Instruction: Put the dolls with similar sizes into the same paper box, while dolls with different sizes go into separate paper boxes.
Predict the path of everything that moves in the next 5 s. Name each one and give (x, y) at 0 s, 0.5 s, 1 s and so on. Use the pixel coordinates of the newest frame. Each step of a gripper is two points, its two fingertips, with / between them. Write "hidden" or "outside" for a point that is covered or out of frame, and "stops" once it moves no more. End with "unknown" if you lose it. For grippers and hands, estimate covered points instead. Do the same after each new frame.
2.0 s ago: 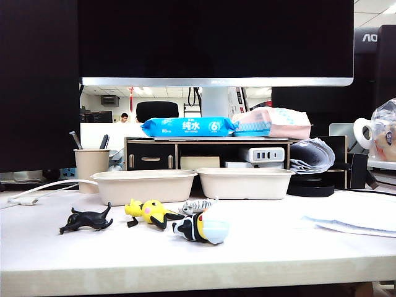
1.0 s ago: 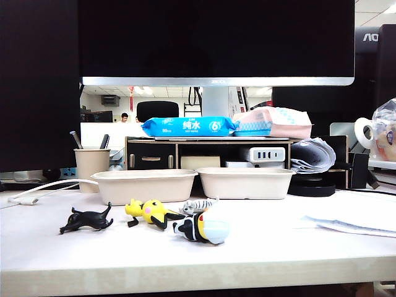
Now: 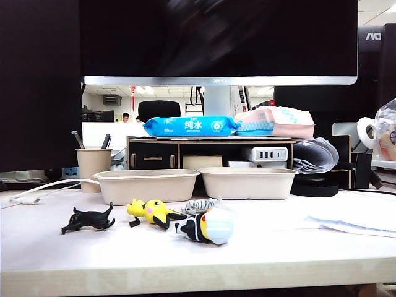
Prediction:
black cat figurine: (87, 220) (87, 220) (87, 220) (88, 220) (109, 190) (159, 134) (220, 124) hidden hidden hidden hidden
robot's right gripper: (155, 85)/(155, 85) (65, 192)/(84, 176) (62, 217)/(80, 198) (73, 238)/(85, 221) (82, 227)/(87, 221) (136, 136)/(141, 133) (225, 133)/(229, 131) (218, 157)/(238, 150) (193, 186)/(208, 180) (180, 206)/(192, 198) (188, 220)/(195, 214)

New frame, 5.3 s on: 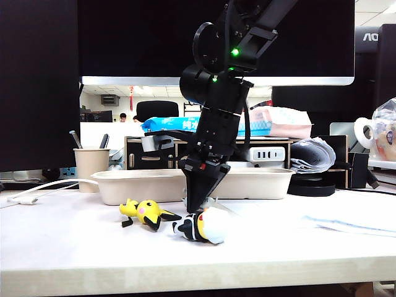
white striped tiger figurine: (199, 204) (200, 167) (236, 147) hidden hidden hidden hidden hidden hidden hidden hidden
yellow Pichu doll: (147, 213) (147, 213) (147, 213) (147, 213) (147, 213) (147, 213) (145, 213) (140, 184) (127, 132) hidden hidden
robot's left gripper: outside (1, 173)/(1, 173) outside (0, 131)/(0, 131) outside outside outside (2, 161)/(2, 161) outside outside outside
robot's right gripper: (193, 217)/(197, 214) (190, 182)/(194, 179) (225, 151)/(230, 149) (226, 158)/(237, 154) (138, 166)/(162, 170) (122, 220)/(147, 211) (127, 227)/(138, 222) (124, 200)/(135, 196) (112, 136)/(123, 133) (106, 150)/(125, 145) (130, 115)/(149, 116)

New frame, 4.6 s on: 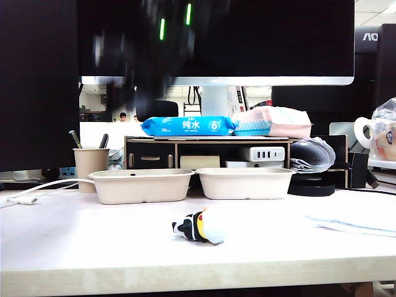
black, yellow and white doll: (202, 226) (202, 226) (202, 226) (202, 226) (202, 226) (202, 226) (202, 226) (194, 227) (179, 215) (167, 184) (159, 163)
robot's left gripper: outside outside (4, 196)/(4, 196) (4, 196)/(4, 196) (4, 196)/(4, 196) (4, 196)/(4, 196) (21, 198)/(21, 198) (21, 198)/(21, 198) (22, 189)/(22, 189) outside outside
robot's right gripper: (106, 122)/(125, 120) (145, 129)/(164, 130) (158, 184)/(179, 187) (169, 202)/(204, 202) (187, 218)/(220, 215) (178, 219)/(208, 214) (189, 228)/(217, 223) (187, 242)/(204, 237) (168, 230)/(184, 226) (154, 136)/(168, 135) (140, 165)/(163, 165)

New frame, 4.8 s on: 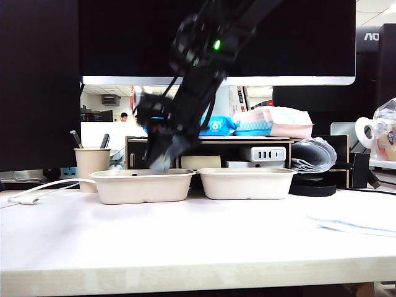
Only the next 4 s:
robot's right gripper: (147, 165)/(162, 164) (149, 95)/(151, 95) outside outside outside outside outside outside outside

